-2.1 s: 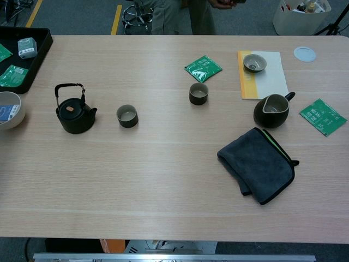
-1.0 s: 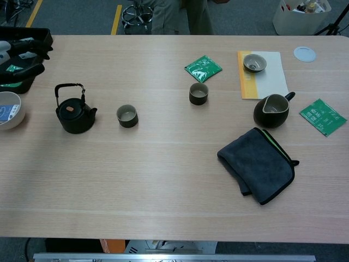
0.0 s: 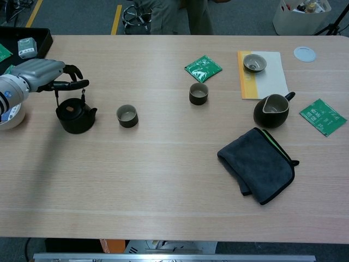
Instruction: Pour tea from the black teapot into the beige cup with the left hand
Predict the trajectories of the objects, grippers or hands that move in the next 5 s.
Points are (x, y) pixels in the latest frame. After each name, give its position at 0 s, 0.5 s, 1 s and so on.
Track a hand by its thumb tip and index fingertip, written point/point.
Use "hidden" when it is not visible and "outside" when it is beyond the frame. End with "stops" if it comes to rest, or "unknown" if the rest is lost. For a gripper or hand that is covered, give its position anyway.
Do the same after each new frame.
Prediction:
black teapot: (75, 112) (75, 114) (75, 117) (73, 119) (68, 123) (65, 124) (65, 124) (66, 126) (69, 127) (72, 129) (72, 129)
left robot hand: (88, 82)/(76, 82) (89, 86)/(80, 87) (92, 86)/(82, 88) (91, 90)/(80, 92) (87, 94)/(75, 96) (79, 97)/(65, 98) (75, 99)/(62, 102) (78, 108)/(64, 109) (85, 116)/(69, 116) (89, 119)/(73, 120) (90, 117)/(74, 117)

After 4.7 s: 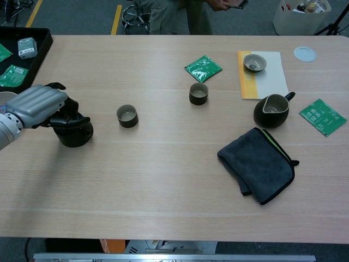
left robot hand: (90, 119)/(74, 119) (91, 116)/(74, 115) (80, 112)/(66, 113) (70, 124)/(56, 123) (70, 132)/(58, 129) (70, 138)/(59, 134) (69, 140)/(59, 137) (71, 144)/(60, 139) (72, 148)/(60, 143) (72, 152)/(59, 149) (77, 153)/(62, 147)

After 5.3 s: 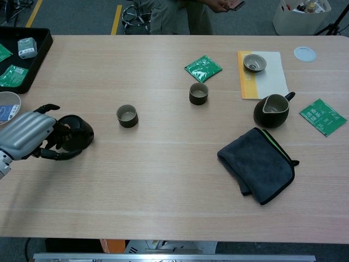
black teapot: (71, 134) (77, 134) (73, 129) (63, 112) (58, 106) (55, 100) (57, 96) (74, 97) (90, 97) (96, 98) (99, 99)
left robot hand: (81, 150)/(68, 139) (89, 137)/(76, 134) (85, 113)/(70, 114) (72, 83)/(58, 91) (66, 76)/(54, 82) (64, 76)/(57, 80) (74, 79)/(66, 81) (93, 81)/(85, 83) (109, 83)/(102, 85) (117, 87)/(110, 88) (121, 90)/(114, 90)

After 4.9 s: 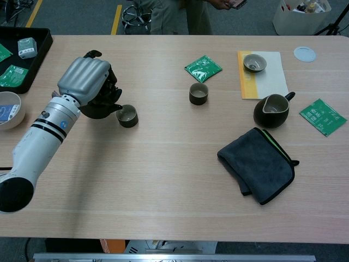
black teapot: (98, 99) (100, 98) (100, 96) (99, 96) (96, 95) (90, 92) (82, 94) (75, 103) (78, 106) (80, 106) (82, 105)
left robot hand: (121, 90)/(114, 90) (123, 91)/(116, 91) (123, 90)/(117, 90) (121, 89)/(115, 88) (116, 84)/(110, 85) (105, 76)/(98, 78) (90, 73)/(83, 76) (83, 84)/(75, 86) (86, 89)/(79, 91) (87, 91)/(80, 91) (88, 89)/(82, 83)

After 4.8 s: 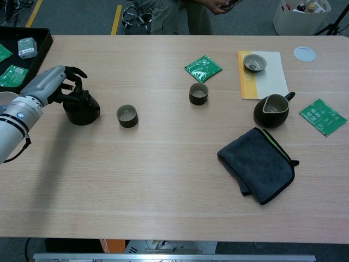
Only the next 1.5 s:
left robot hand: (87, 91)/(80, 89) (90, 85)/(88, 70) (83, 78)/(85, 51) (46, 89)/(50, 53)

